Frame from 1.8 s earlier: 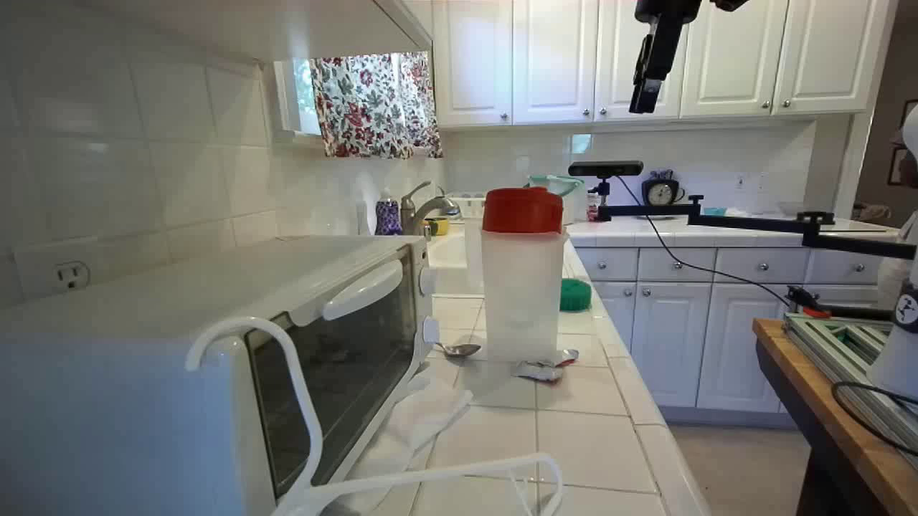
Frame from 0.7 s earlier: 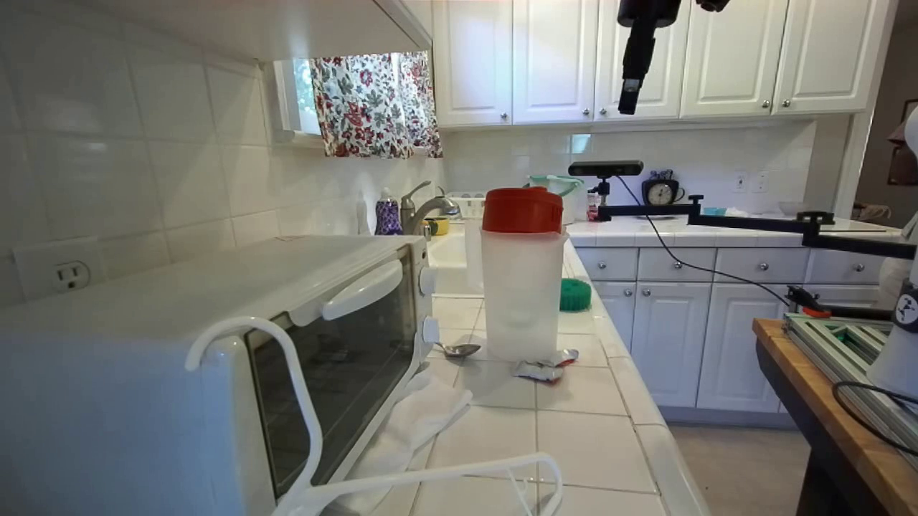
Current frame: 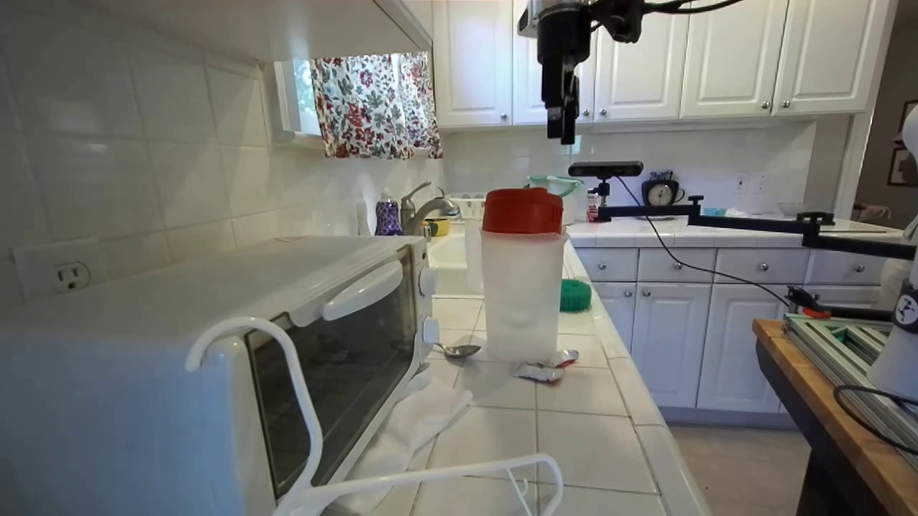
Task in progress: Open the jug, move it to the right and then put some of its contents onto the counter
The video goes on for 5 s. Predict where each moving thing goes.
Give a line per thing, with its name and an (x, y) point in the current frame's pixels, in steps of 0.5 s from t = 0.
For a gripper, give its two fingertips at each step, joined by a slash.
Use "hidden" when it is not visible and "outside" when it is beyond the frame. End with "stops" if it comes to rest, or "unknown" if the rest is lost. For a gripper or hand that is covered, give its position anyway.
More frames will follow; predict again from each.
red jug lid: (522, 214) (522, 214) (522, 214) (522, 214) (522, 214) (522, 214) (523, 214) (522, 209) (525, 175) (537, 145) (536, 173)
gripper: (567, 143)/(557, 138) (560, 147)/(548, 142) (546, 160)/(534, 151) (546, 172)/(534, 162) (545, 183)/(532, 172) (541, 190)/(527, 179) (534, 195)/(529, 191) (533, 193)/(528, 189) (534, 159)/(529, 153) (548, 115)/(547, 105) (545, 164)/(546, 158)

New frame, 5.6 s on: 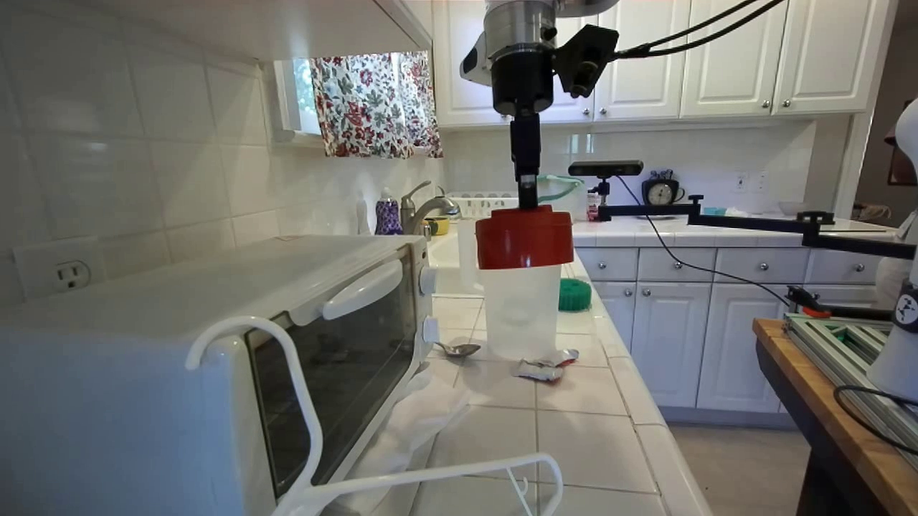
red jug lid: (524, 238) (528, 379) (528, 391) stops
gripper: (528, 211)/(529, 210) (528, 226)/(530, 226) (528, 228)/(531, 228) (540, 163)/(544, 158) (568, 160)/(567, 159) (560, 203)/(556, 207) (548, 216)/(543, 218) (546, 216)/(540, 218) (544, 203)/(534, 204) (536, 228)/(527, 231) (528, 232)/(525, 234)

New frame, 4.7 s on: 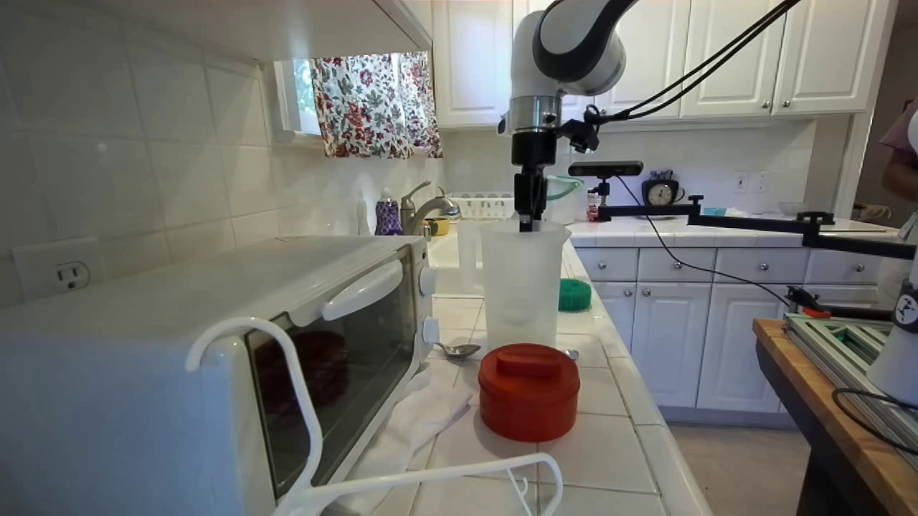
gripper: (535, 233)/(527, 237) (528, 231)/(526, 232) (532, 227)/(531, 227) (537, 224)/(537, 224) (538, 218)/(528, 220) (544, 184)/(527, 183) (536, 189)/(521, 188) (537, 208)/(523, 210) (536, 217)/(521, 220) (535, 223)/(520, 227) (531, 228)/(517, 232)

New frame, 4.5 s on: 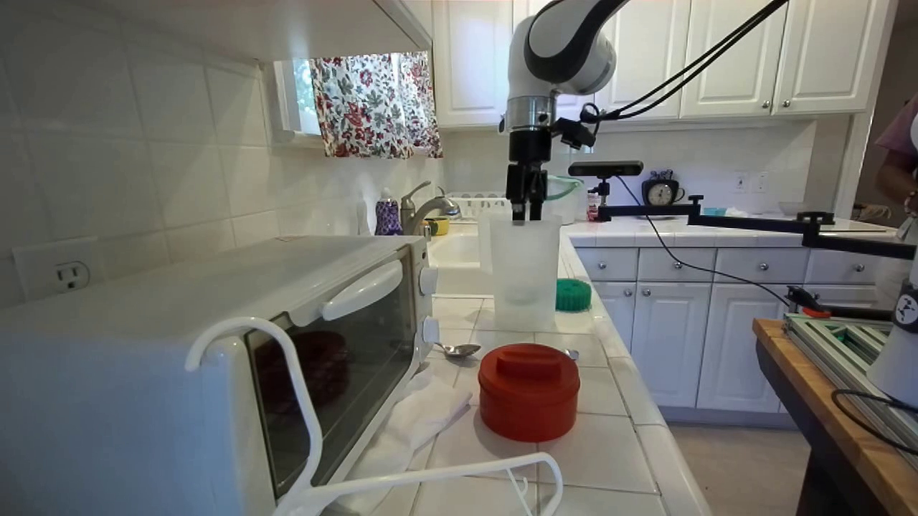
gripper: (535, 223)/(520, 226) (532, 228)/(517, 231) (530, 234)/(515, 237) (530, 234)/(515, 238) (527, 237)/(516, 240) (523, 241)/(522, 242) (530, 246)/(530, 246) (535, 254)/(535, 254) (534, 257)/(534, 257) (533, 245)/(533, 245) (539, 209)/(538, 209)

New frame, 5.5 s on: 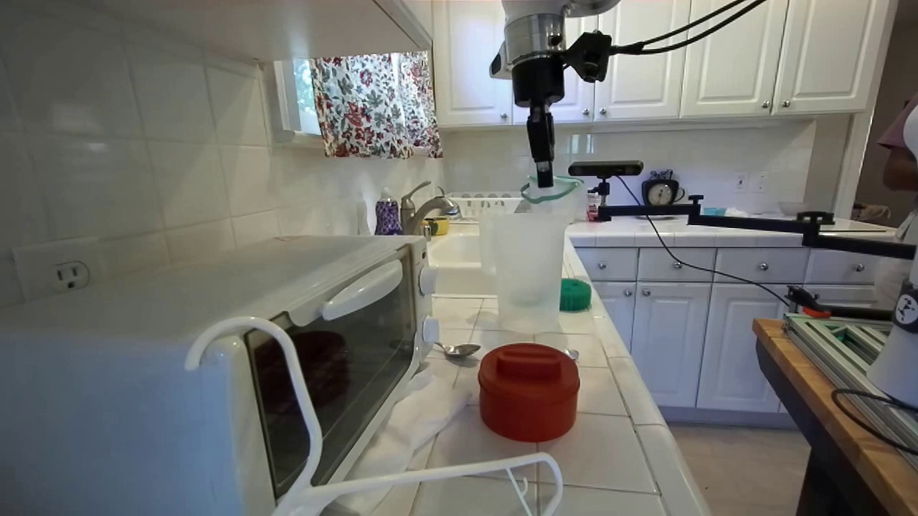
gripper: (546, 187)/(546, 187) (531, 230)/(531, 230) (527, 255)/(527, 259) (528, 246)/(529, 256) (543, 184)/(545, 185) (544, 183)/(538, 184) (524, 221)/(522, 222) (525, 237)/(525, 238) (529, 251)/(529, 251) stops

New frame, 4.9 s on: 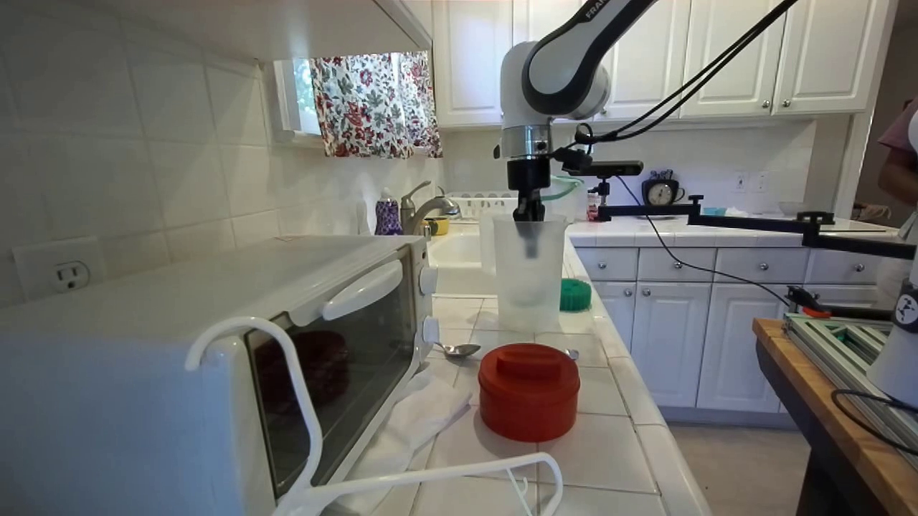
gripper: (532, 258)/(532, 258) (531, 229)/(530, 229) (546, 170)/(546, 170) (528, 226)/(528, 227) (523, 235)/(522, 242) (528, 214)/(528, 221) (543, 156)/(539, 155) (540, 195)/(533, 200) (537, 220)/(529, 227) (536, 238)/(534, 241) (535, 242)/(535, 242)

